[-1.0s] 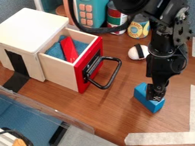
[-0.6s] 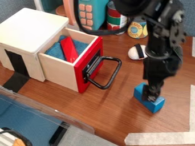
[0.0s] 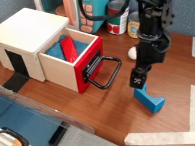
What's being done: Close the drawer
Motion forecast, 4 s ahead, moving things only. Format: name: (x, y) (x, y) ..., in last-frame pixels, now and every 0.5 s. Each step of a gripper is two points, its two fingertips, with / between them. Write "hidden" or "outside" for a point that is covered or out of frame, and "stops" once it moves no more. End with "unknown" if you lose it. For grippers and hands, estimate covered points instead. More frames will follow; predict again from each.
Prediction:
red-fronted wooden drawer: (75, 62) (74, 62) (69, 60) (60, 56) (49, 53) (41, 50) stops
red block: (69, 50) (68, 50) (64, 49) (55, 46) hidden hidden hidden hidden hidden
blue cloth: (66, 52) (65, 51) (60, 50) (52, 47) hidden hidden hidden hidden hidden
black robot gripper: (136, 87)/(139, 65) (126, 90)/(131, 69) (119, 88)/(122, 67) (109, 82)/(110, 62) (98, 77)/(95, 61) (91, 75)/(84, 62) (98, 78)/(94, 66) (124, 80)/(115, 64) (124, 69)/(107, 51)

